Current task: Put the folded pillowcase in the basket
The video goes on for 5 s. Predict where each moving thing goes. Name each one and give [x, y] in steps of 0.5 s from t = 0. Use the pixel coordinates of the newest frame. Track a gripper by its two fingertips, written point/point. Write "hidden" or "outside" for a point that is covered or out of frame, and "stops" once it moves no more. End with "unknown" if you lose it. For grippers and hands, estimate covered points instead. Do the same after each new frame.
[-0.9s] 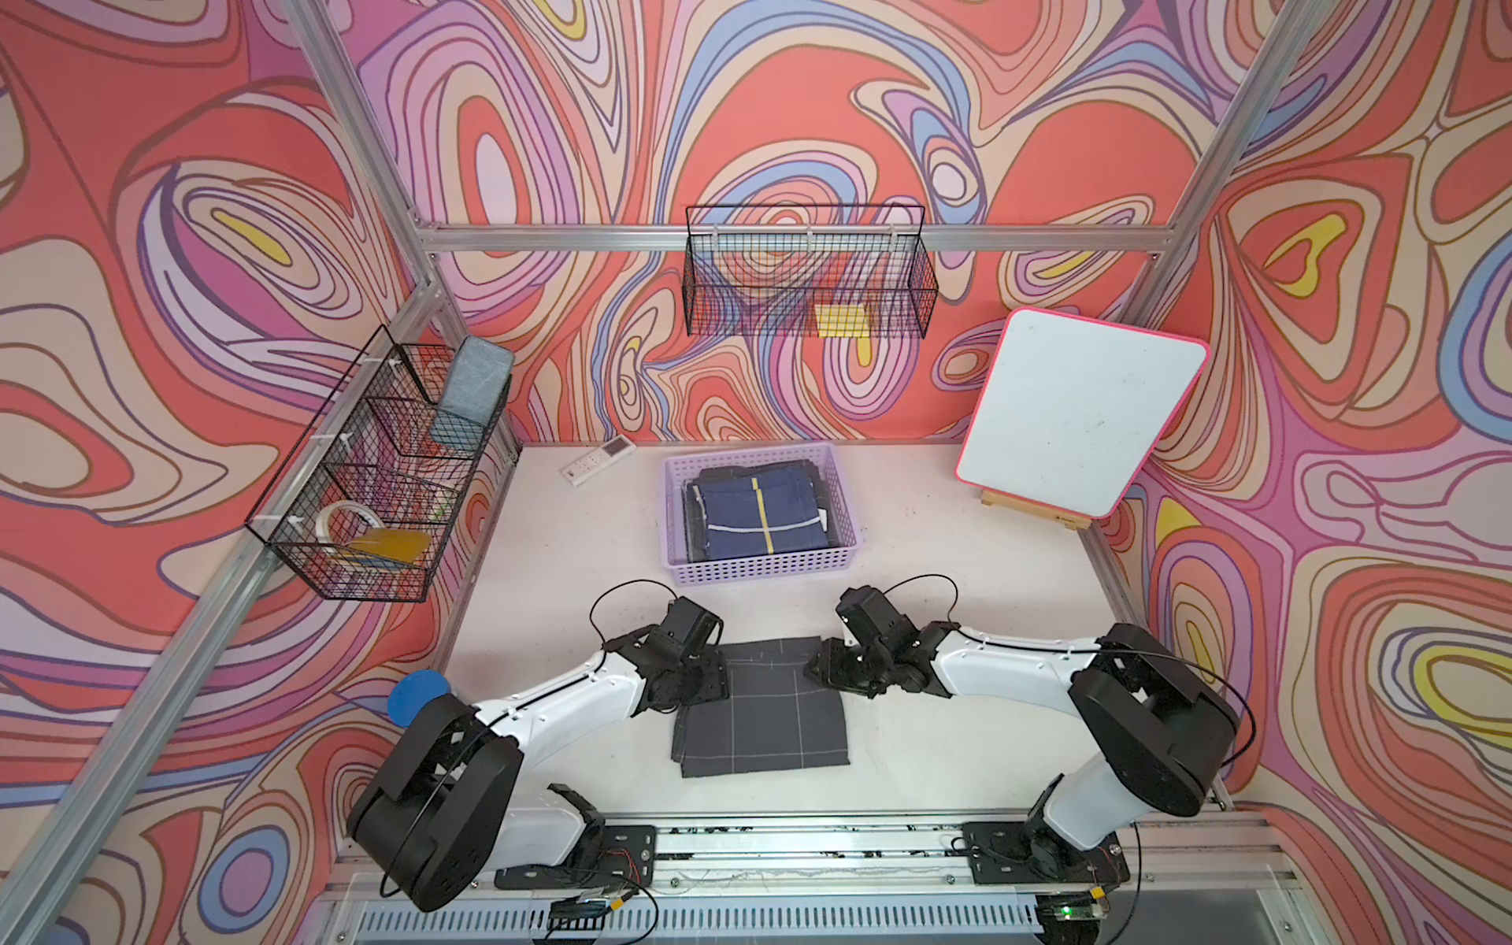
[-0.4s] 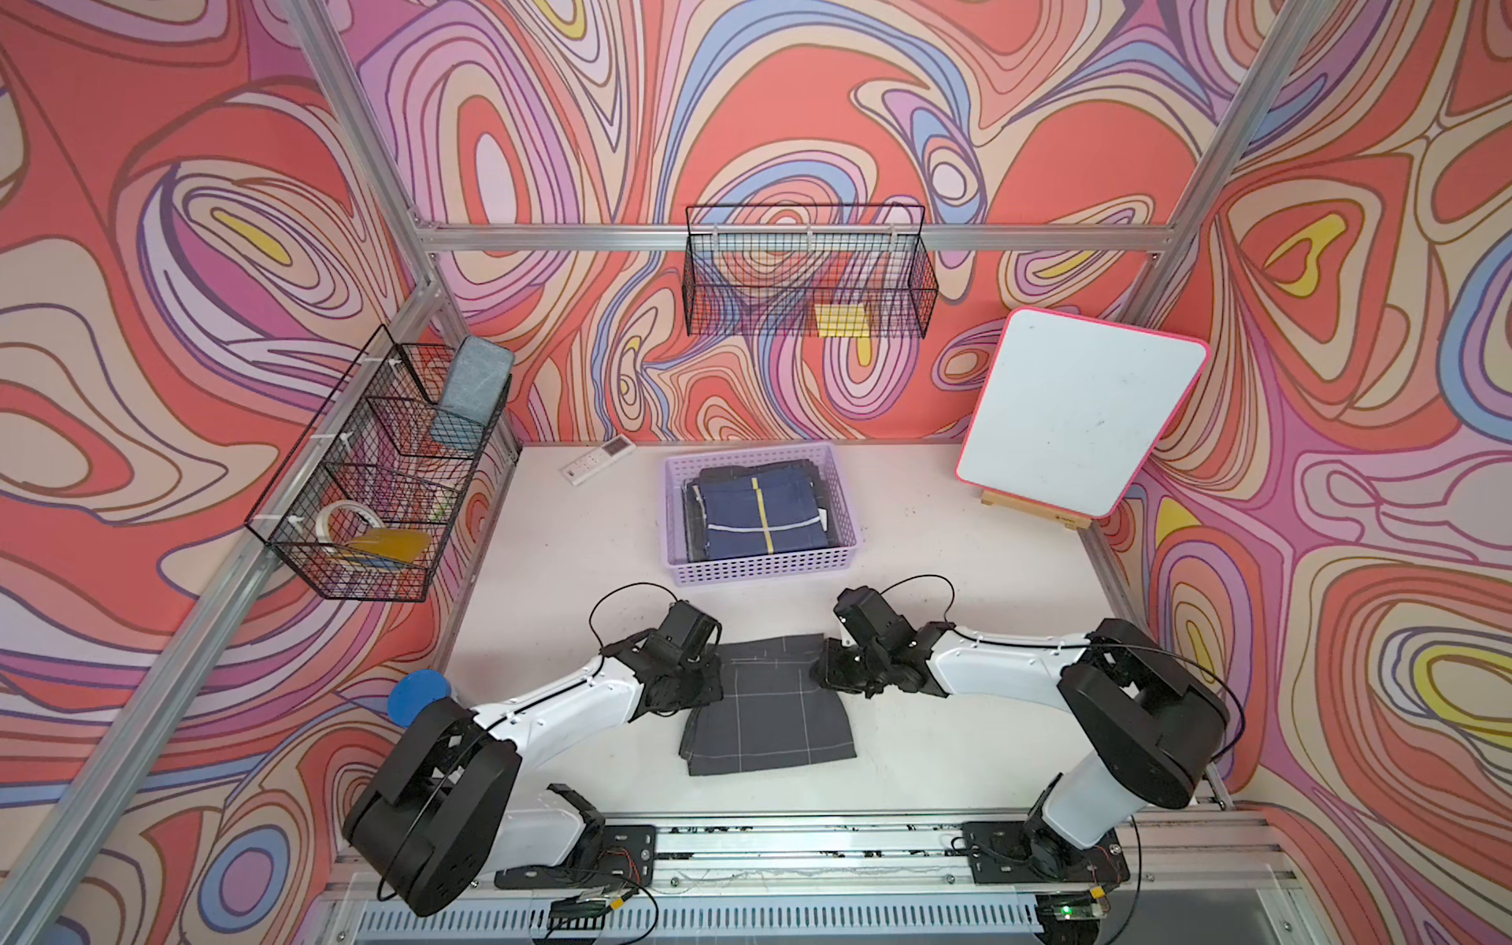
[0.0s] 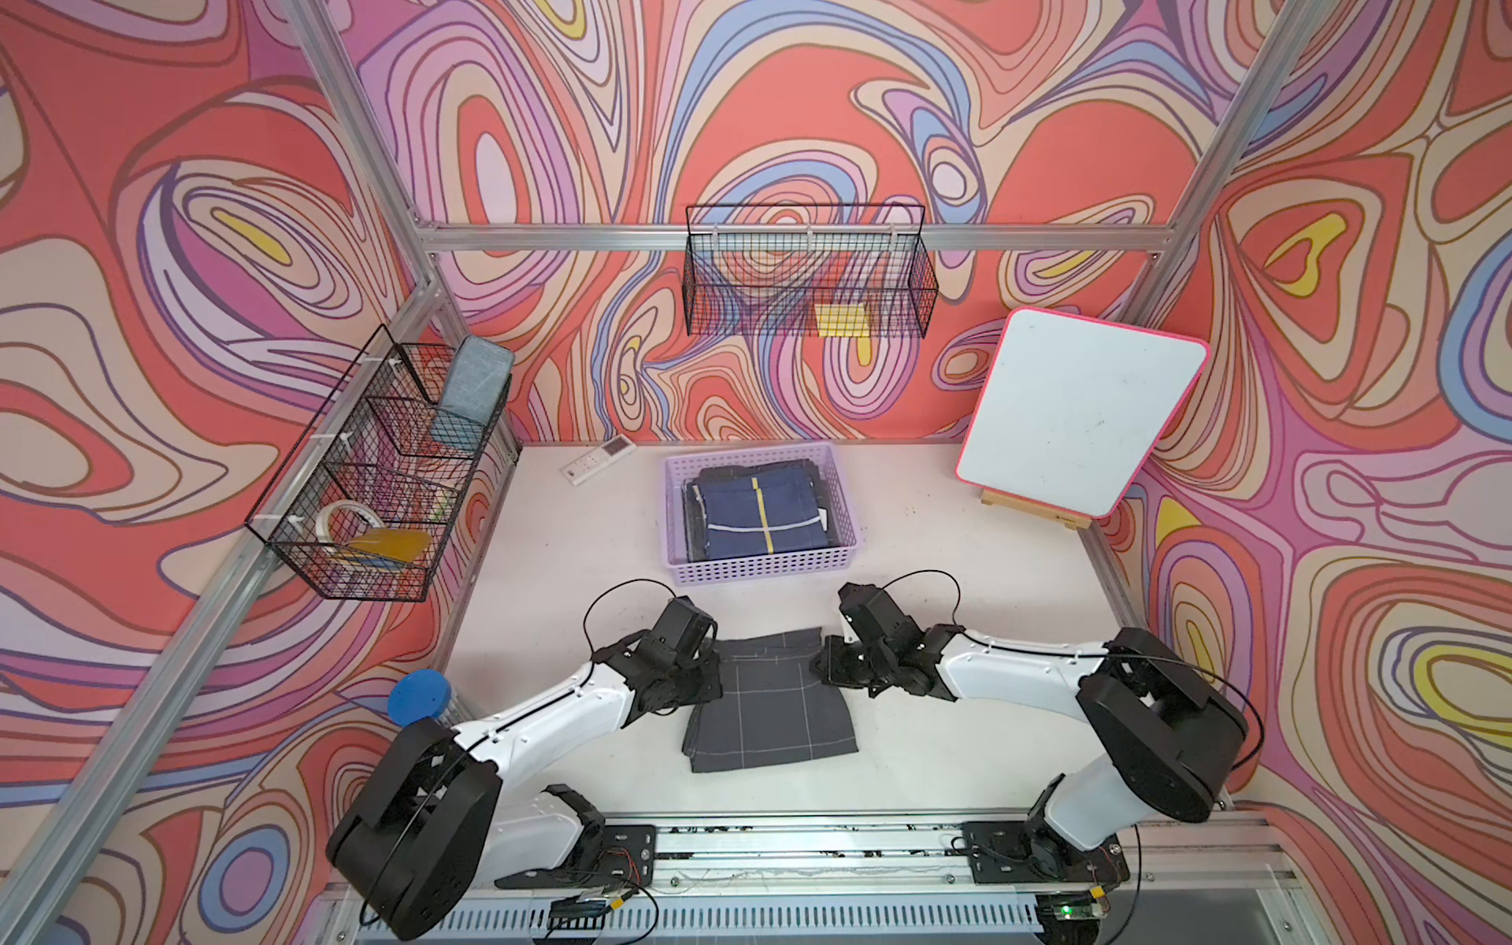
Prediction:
dark grey folded pillowcase: [768, 699] [774, 664] [777, 612] [770, 550] [758, 501] stops
robot's left gripper: [710, 681]/[713, 681] [717, 649]/[720, 648] [719, 586]/[722, 586] [716, 528]/[719, 528] [711, 481]/[714, 481] [711, 486]/[714, 485] [711, 488]/[713, 487] [692, 499]/[725, 488] [664, 482]/[712, 466] [618, 539]/[674, 530] [593, 568]/[654, 568]
robot's right gripper: [813, 668]/[818, 668] [814, 636]/[818, 636] [819, 572]/[824, 572] [815, 516]/[819, 516] [797, 472]/[800, 473] [795, 478]/[799, 479] [798, 479]/[801, 480] [793, 475]/[811, 479] [818, 463]/[847, 468] [880, 493]/[935, 496] [941, 522]/[1004, 531]

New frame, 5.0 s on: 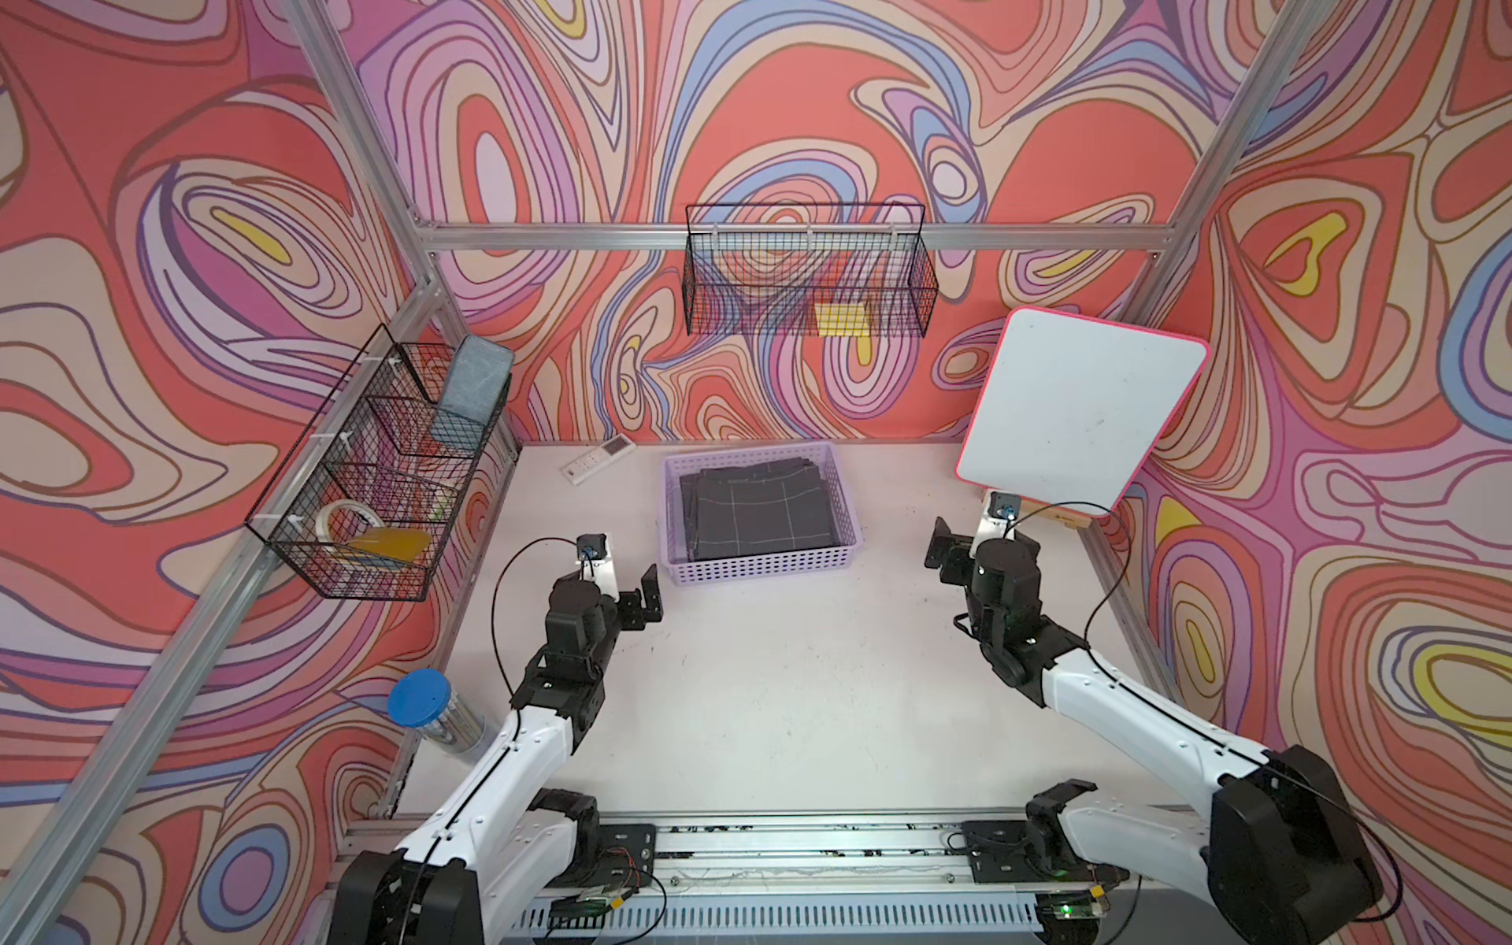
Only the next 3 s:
robot's right gripper: [941, 522]/[1004, 531] [942, 539]/[1006, 542] [959, 536]/[1022, 543] stops

